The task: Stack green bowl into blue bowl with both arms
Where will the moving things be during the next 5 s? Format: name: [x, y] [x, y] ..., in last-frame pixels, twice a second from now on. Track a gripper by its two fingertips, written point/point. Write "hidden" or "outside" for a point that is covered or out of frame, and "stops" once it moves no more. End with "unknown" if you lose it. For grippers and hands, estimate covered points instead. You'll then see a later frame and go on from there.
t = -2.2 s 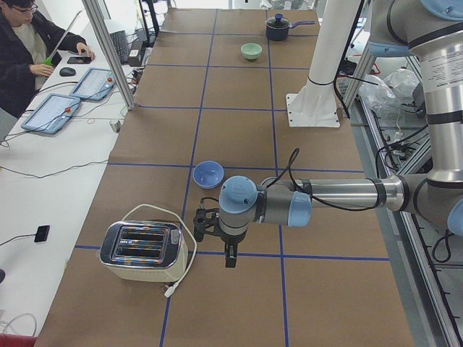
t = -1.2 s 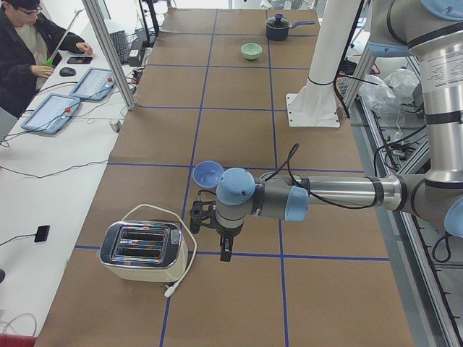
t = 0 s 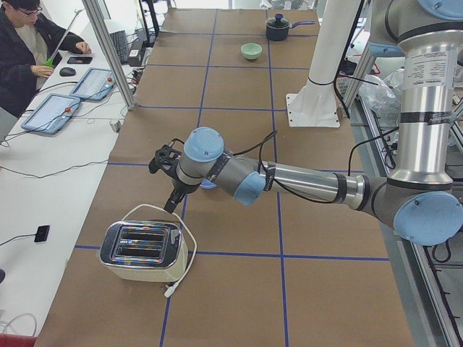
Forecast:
blue bowl: [208, 174] [208, 174] [208, 174] [208, 175] [208, 175] [203, 146] [208, 128] [218, 115] [228, 103] stops
robot's left gripper: [171, 209]/[185, 187] [176, 187]/[189, 167] [195, 188]/[201, 171] [200, 196]/[205, 181] [202, 186]/[203, 186] [199, 154]/[200, 154] [210, 115]/[210, 115] [223, 109]/[223, 109] [226, 110]/[226, 108] [214, 110]/[219, 99] [184, 140]/[194, 126]
robot's right gripper: [229, 1]/outside [224, 8]/[223, 3] [222, 17]/[222, 11] [222, 17]/[222, 11] [222, 17]/[222, 11] [222, 17]/[221, 11] [222, 17]/[222, 11] [222, 17]/[222, 11] [222, 17]/[221, 12] [222, 19]/[223, 14] [234, 26]/[234, 21]

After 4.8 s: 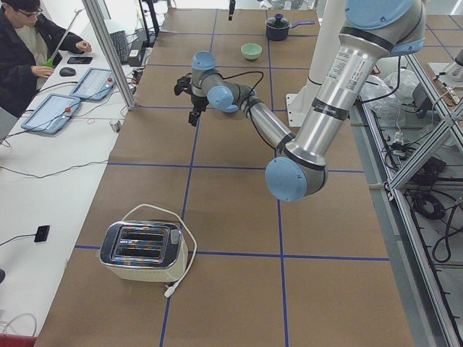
green bowl: [251, 51] [251, 51] [251, 51] [251, 51] [245, 51] [237, 50] [229, 49] [224, 63] [226, 75] [228, 86] [231, 96]
robot's left gripper: [195, 126]/[203, 113] [171, 178]/[183, 159] [180, 231]/[192, 206] [185, 241]/[197, 214] [185, 240]/[198, 213] [186, 241]/[198, 214] [196, 247]/[204, 219] [202, 252]/[209, 223] stops
robot's right gripper: [230, 24]/[230, 19] [241, 32]/[240, 26] [244, 41]/[242, 34] [246, 48]/[244, 43] [248, 51]/[247, 49] [245, 47]/[245, 47] [231, 46]/[231, 46] [224, 57]/[224, 56] [227, 79]/[228, 79] [230, 88]/[231, 87] [232, 91]/[232, 91]

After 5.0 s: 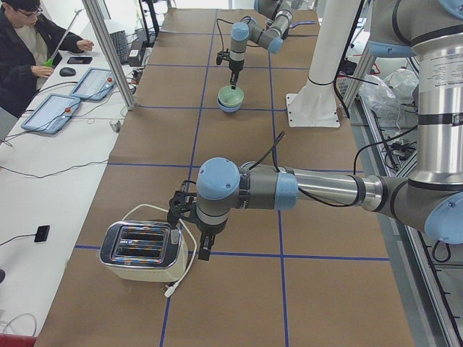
robot's left gripper: [204, 254]/[211, 225] [205, 254]/[211, 226] [205, 254]/[211, 226] [205, 255]/[212, 226] [211, 253]/[214, 225] [217, 257]/[220, 230] [221, 256]/[224, 229] [223, 255]/[226, 229] stops
robot's right gripper: [232, 91]/[232, 91] [230, 96]/[231, 96] [229, 96]/[230, 95] [216, 84]/[219, 78] [203, 54]/[205, 47] [209, 30]/[209, 23] [231, 17]/[231, 11] [242, 10]/[242, 3] stops

